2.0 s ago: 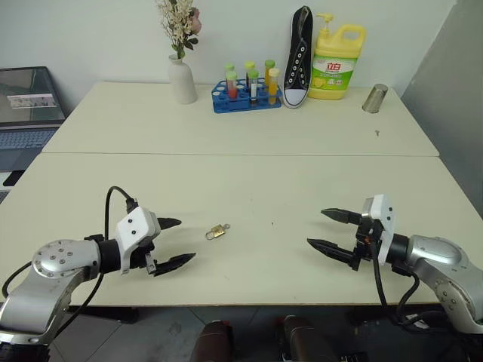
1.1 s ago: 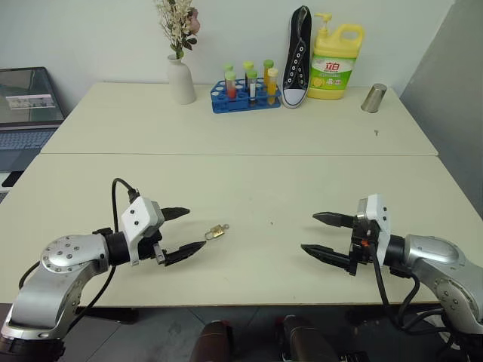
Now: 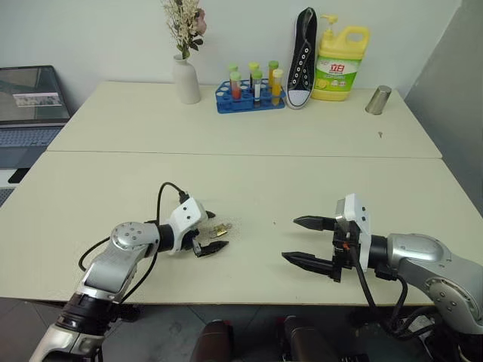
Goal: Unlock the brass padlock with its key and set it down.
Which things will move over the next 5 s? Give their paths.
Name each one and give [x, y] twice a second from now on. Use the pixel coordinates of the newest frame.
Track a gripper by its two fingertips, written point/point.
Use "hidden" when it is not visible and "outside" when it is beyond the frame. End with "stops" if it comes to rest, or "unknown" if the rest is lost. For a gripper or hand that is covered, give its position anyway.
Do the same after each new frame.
brass padlock: [218, 232] [217, 232] [247, 225] [273, 210] [273, 202] [272, 202] [272, 204] stops
small silver key: [228, 226] [228, 229] [260, 225] [288, 212] [289, 203] [288, 201] [287, 203] stops
left gripper: [216, 215]/[229, 242] [224, 226]/[229, 236] [256, 219]/[257, 233] [286, 203]/[284, 218] [288, 195]/[285, 208] [286, 193]/[283, 206] [285, 197]/[283, 210] stops
right gripper: [293, 220]/[281, 253] [293, 220]/[281, 253] [310, 216]/[293, 245] [317, 209]/[298, 234] [307, 200]/[292, 223] [292, 196]/[283, 216] [286, 200]/[283, 206] [286, 201]/[284, 206] [287, 200]/[282, 210] [286, 201]/[282, 209] [284, 204]/[282, 207]

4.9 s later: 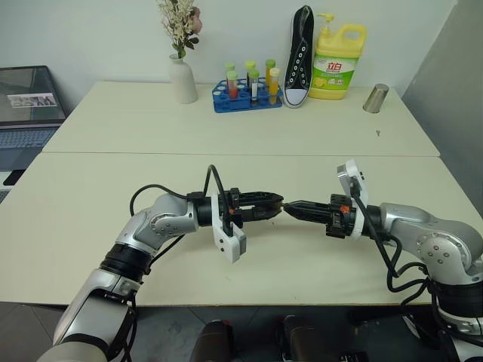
left gripper: [284, 198]/[281, 210] [283, 197]/[281, 210] [280, 198]/[279, 210] [279, 199]/[278, 212] [278, 199]/[276, 212] [277, 198]/[275, 213] [279, 195]/[276, 217] [275, 172]/[279, 213] [263, 145]/[272, 173] [259, 173]/[258, 179] [262, 189]/[259, 190]
right gripper: [285, 204]/[282, 207] [284, 204]/[282, 207] [281, 204]/[279, 205] [280, 198]/[275, 207] [276, 196]/[267, 211] [271, 199]/[264, 210] [266, 202]/[263, 206] [276, 199]/[274, 204] [280, 202]/[277, 207] [278, 205]/[276, 211] [279, 204]/[276, 211]

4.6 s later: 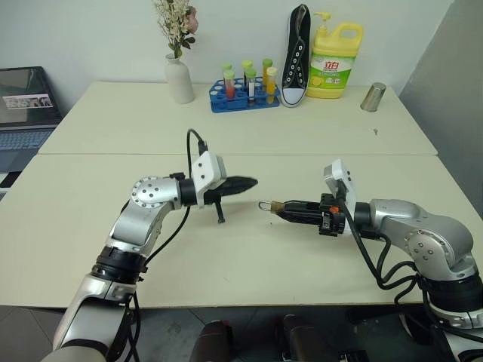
brass padlock: [272, 207] [272, 205] [273, 203] [273, 204] [272, 204] [271, 205] [272, 204] [272, 204] [274, 203] [273, 210] [271, 225]
left gripper: [258, 181]/[255, 183] [263, 190]/[260, 192] [267, 200]/[265, 201] [271, 207]/[269, 208] [268, 204]/[267, 207] [266, 201]/[264, 205] [272, 204]/[270, 207] [272, 202]/[271, 205] [264, 207]/[263, 209] [249, 208]/[248, 227] [244, 203]/[243, 245]
right gripper: [278, 205]/[275, 212] [279, 204]/[277, 210] [280, 202]/[278, 209] [280, 202]/[277, 209] [279, 203]/[276, 210] [278, 204]/[275, 210] [278, 204]/[275, 210] [278, 204]/[275, 210] [280, 203]/[277, 210] [279, 211]/[276, 217] [275, 228]/[272, 231]

